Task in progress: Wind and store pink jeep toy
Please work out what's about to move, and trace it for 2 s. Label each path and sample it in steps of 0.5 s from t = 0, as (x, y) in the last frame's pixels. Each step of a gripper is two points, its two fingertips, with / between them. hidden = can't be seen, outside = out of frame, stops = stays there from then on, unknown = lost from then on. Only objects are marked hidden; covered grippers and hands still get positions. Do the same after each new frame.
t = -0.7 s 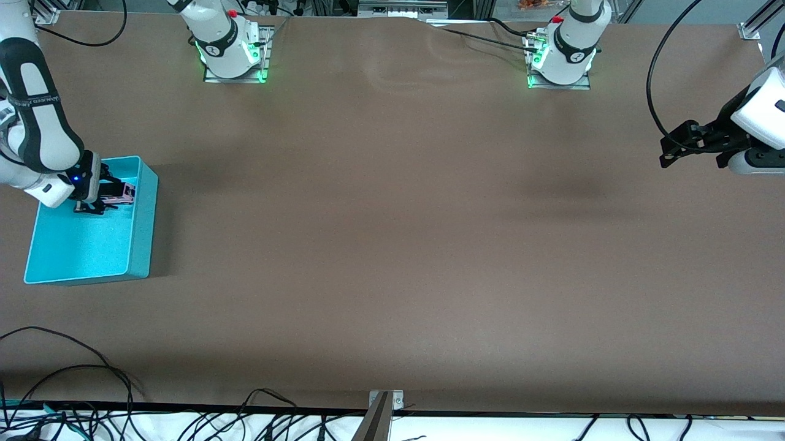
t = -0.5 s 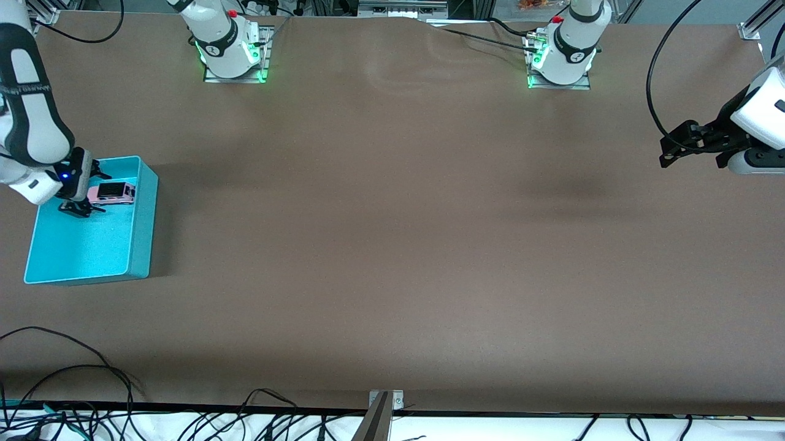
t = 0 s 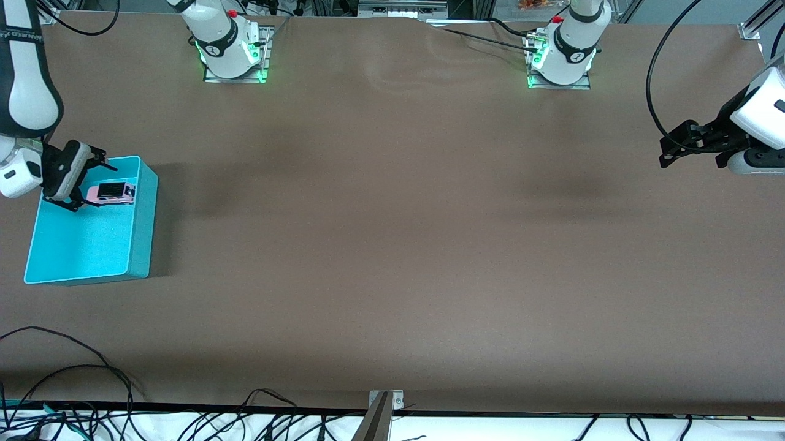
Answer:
robot's right gripper: (98, 204)/(114, 171) (100, 208)/(127, 179) (80, 194)/(116, 173) (68, 178)/(116, 173) (55, 172)/(105, 169)

